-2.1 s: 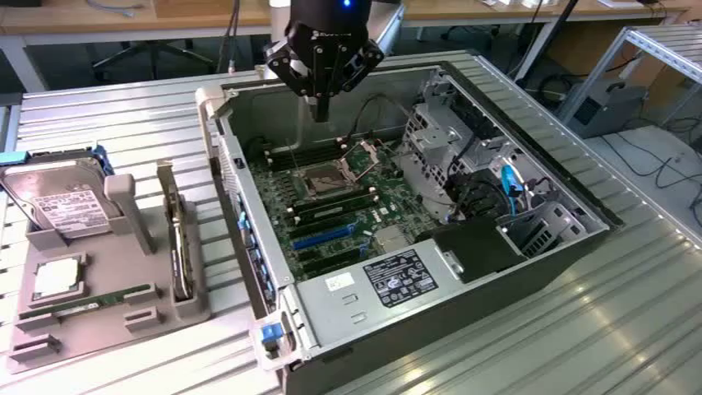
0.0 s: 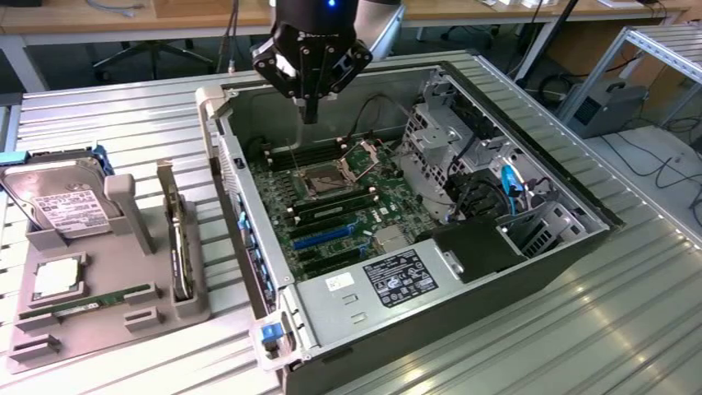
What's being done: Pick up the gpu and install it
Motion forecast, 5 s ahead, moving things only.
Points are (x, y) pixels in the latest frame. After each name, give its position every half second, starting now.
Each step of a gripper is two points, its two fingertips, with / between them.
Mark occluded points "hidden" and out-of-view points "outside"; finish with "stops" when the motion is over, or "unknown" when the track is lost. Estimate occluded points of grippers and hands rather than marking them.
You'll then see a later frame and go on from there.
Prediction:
gripper: (372, 117)/(371, 117) (369, 117)/(368, 117) (366, 118)/(365, 118) (363, 118)/(363, 118) (361, 118)/(361, 118) (359, 118)/(359, 118) (357, 118)/(357, 118) (355, 119)/(355, 119) (352, 119)/(352, 119) stops

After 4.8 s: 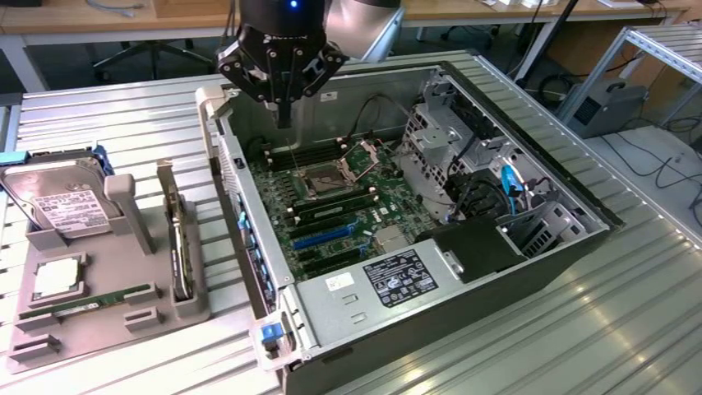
gripper: (348, 119)/(347, 119) (345, 119)/(345, 119) (344, 120)/(343, 120) (342, 120)/(341, 120) (340, 120)/(339, 120) (338, 120)/(338, 120) (336, 120)/(336, 120) (334, 120)/(334, 120) (332, 121)/(332, 121) stops

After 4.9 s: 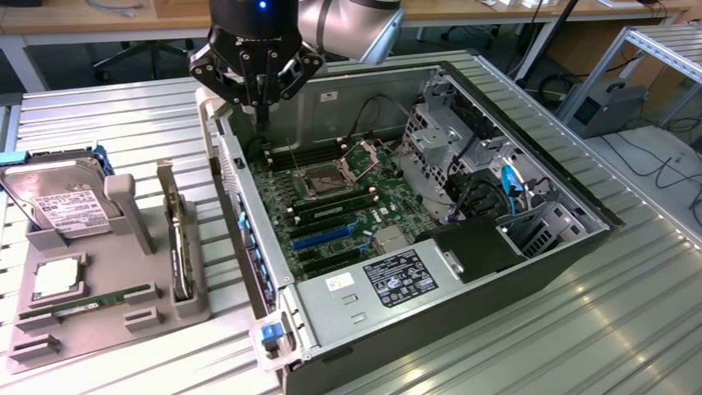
gripper: (329, 121)/(328, 121) (327, 121)/(327, 121) (325, 121)/(324, 121) (323, 121)/(323, 121) (321, 122)/(321, 122) (320, 122)/(319, 122) (318, 122)/(317, 122) (316, 122)/(315, 122) (314, 122)/(313, 122) stops

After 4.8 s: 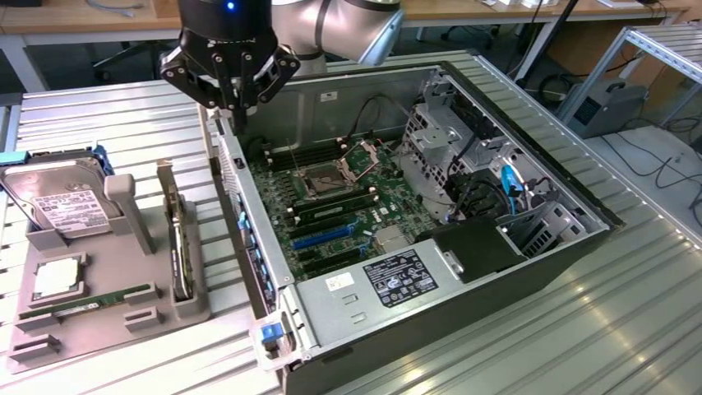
gripper: (310, 123)/(310, 123) (308, 123)/(307, 123) (305, 123)/(305, 123) (304, 123)/(303, 123) (298, 124)/(298, 124) (296, 124)/(296, 124) (294, 124)/(293, 124) (291, 124)/(291, 124) stops

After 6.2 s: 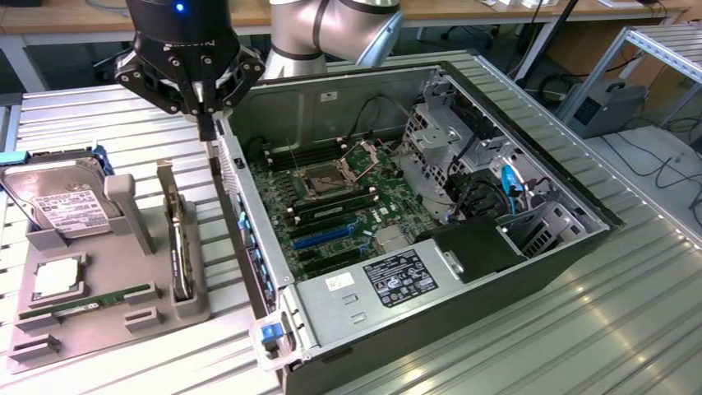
gripper: (282, 125)/(282, 125) (280, 125)/(280, 125) (278, 125)/(278, 126) (275, 126)/(275, 126) (273, 126)/(273, 126) (271, 126)/(271, 126) (269, 126)/(268, 126) (267, 126)/(266, 127) (265, 127)/(264, 127) stops

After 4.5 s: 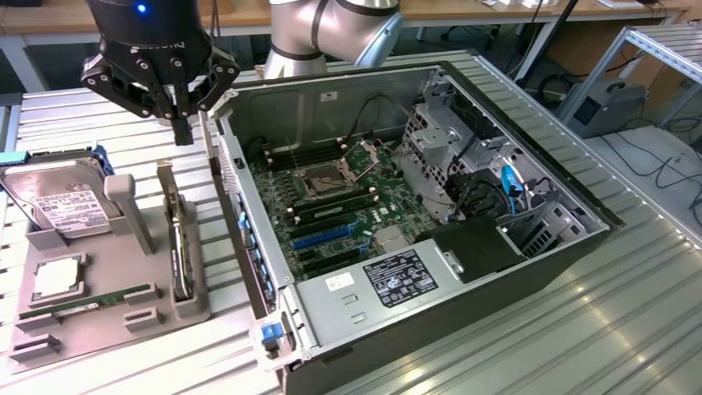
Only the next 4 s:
gripper: (262, 127)/(262, 127) (260, 127)/(260, 127) (258, 127)/(257, 127) (256, 128)/(255, 128) (254, 128)/(253, 128) (251, 128)/(251, 128) (249, 128)/(248, 128) (246, 129)/(245, 129) (242, 129)/(242, 129)

